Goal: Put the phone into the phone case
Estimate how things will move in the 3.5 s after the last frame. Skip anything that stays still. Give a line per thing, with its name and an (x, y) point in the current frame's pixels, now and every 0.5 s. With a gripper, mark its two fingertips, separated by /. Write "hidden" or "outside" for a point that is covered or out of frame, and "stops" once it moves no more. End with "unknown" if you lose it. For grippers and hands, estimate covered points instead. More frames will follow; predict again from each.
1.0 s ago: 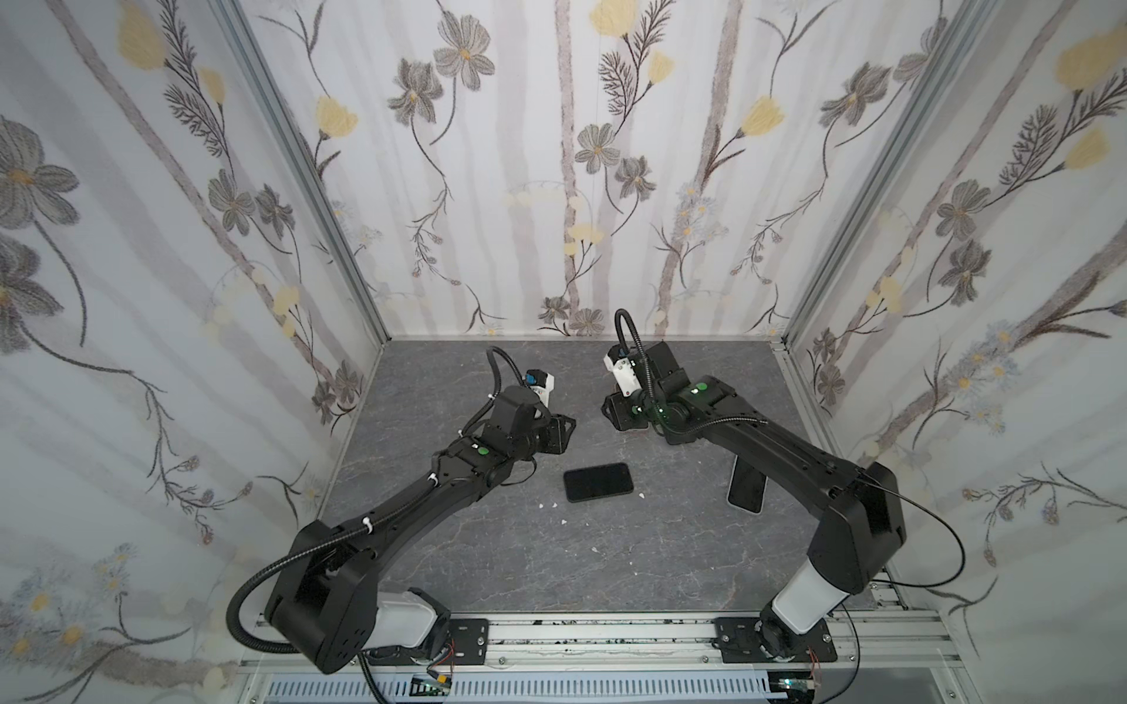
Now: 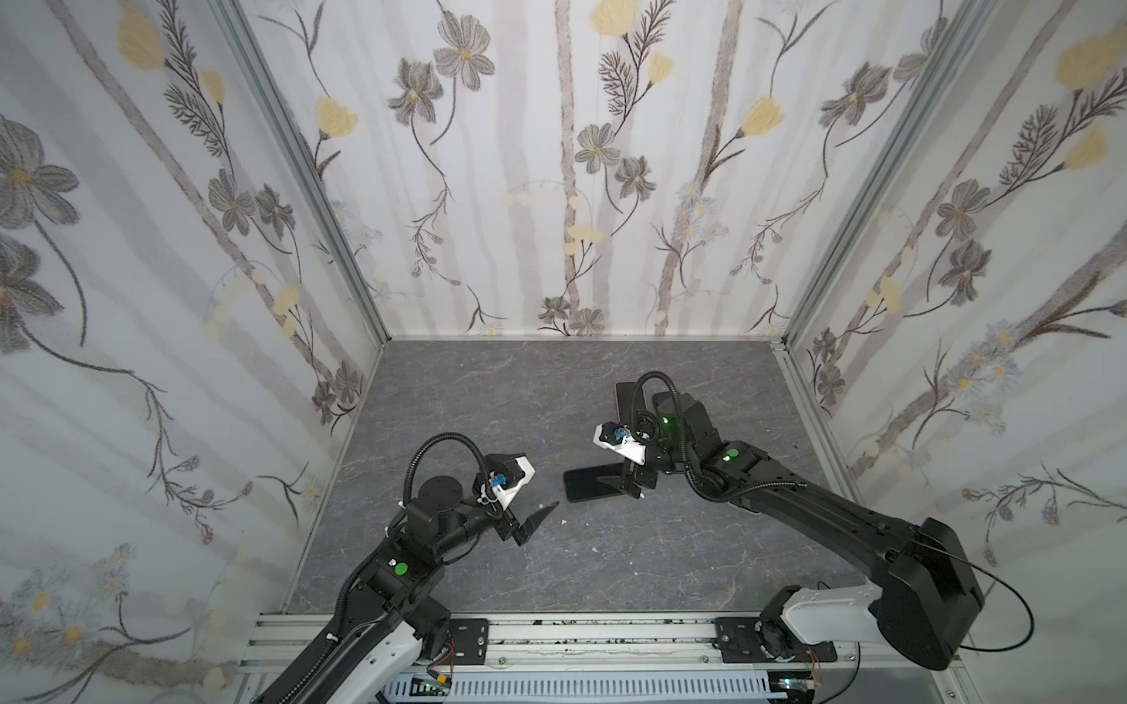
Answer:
black phone: (599, 482) (598, 481) (589, 458) (579, 436) (573, 423) stops
robot's left gripper: (526, 458)/(556, 501) (525, 486)/(550, 531) (524, 484)/(550, 528) (503, 467)/(538, 504) (485, 453)/(527, 483) (439, 424)/(488, 422) (422, 434)/(466, 424) (411, 435)/(454, 423)
robot's right gripper: (600, 478)/(610, 431) (601, 502)/(602, 461) (590, 498)/(590, 468) (565, 451)/(582, 433) (555, 417)/(591, 414) (606, 367)/(646, 371) (745, 447)/(787, 463) (718, 453)/(758, 454)

